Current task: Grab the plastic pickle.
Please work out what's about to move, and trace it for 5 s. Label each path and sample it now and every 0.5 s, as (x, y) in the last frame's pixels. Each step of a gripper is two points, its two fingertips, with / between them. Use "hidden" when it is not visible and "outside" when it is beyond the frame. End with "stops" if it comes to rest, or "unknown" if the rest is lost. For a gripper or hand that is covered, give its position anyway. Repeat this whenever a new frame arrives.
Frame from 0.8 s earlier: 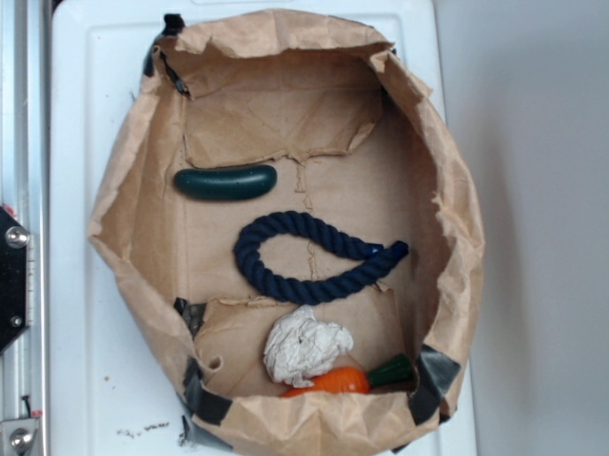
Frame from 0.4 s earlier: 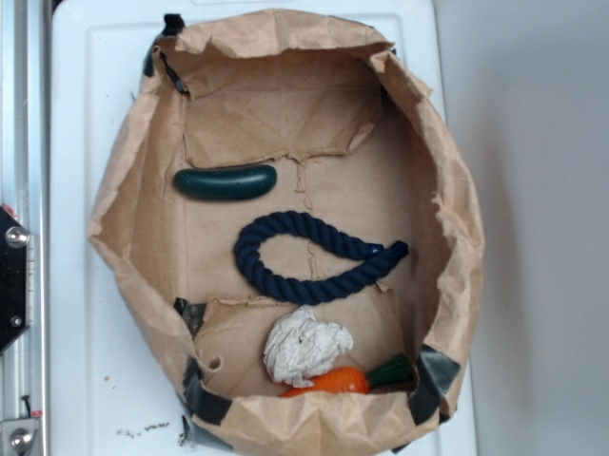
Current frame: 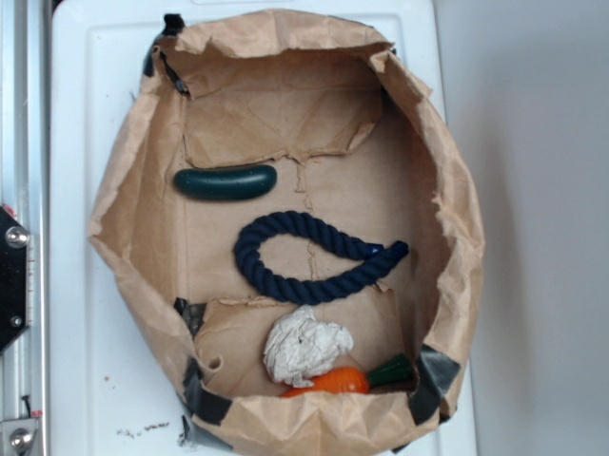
black robot gripper: outside outside (158, 180)/(139, 264) (231, 142)/(202, 223) (257, 153)/(221, 229) (268, 171)/(226, 243) (268, 171)/(226, 243) (281, 180)/(238, 246) (265, 163)/(227, 232) (246, 149)/(217, 219) (235, 148)/(214, 213)

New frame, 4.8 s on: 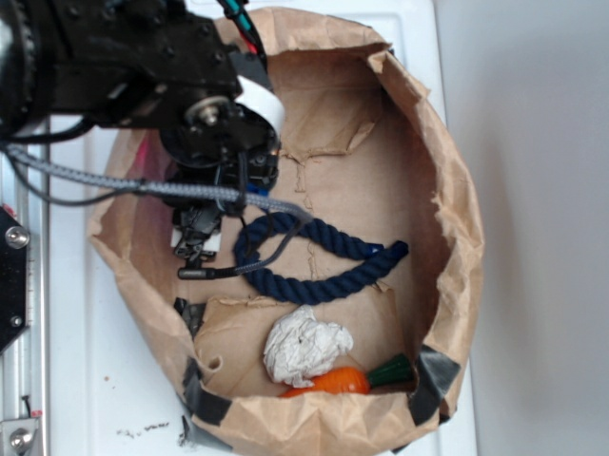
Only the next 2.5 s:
black robot gripper: (236, 144)/(213, 215) (233, 154)/(216, 210) (230, 163)/(219, 204) (229, 166)/(222, 203) stops

